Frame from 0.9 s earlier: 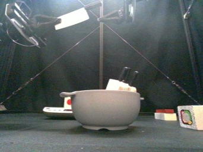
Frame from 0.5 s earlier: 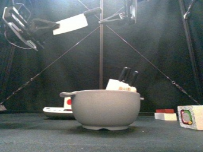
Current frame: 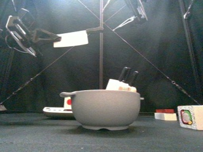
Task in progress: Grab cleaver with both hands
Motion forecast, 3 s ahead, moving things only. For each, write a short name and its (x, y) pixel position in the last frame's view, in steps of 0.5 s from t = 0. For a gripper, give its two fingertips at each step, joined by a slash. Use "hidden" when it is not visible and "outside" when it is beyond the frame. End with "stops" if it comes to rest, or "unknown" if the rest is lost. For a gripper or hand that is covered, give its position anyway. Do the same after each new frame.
white cleaver with black handle: (75, 38) (75, 39) (75, 41) (75, 43) (75, 46) (75, 50) (74, 52)
left gripper: (61, 38)/(60, 40) (62, 39)/(61, 41) (61, 41)/(60, 43) (61, 42)/(60, 43) (61, 45)/(60, 47) (61, 49)/(60, 51) (61, 50)/(60, 51)
right gripper: (102, 11)/(113, 30) (101, 21)/(111, 37) (96, 23)/(102, 42) (94, 33)/(97, 47) (94, 44)/(96, 50) (95, 50)/(96, 51) (95, 53)/(96, 52)

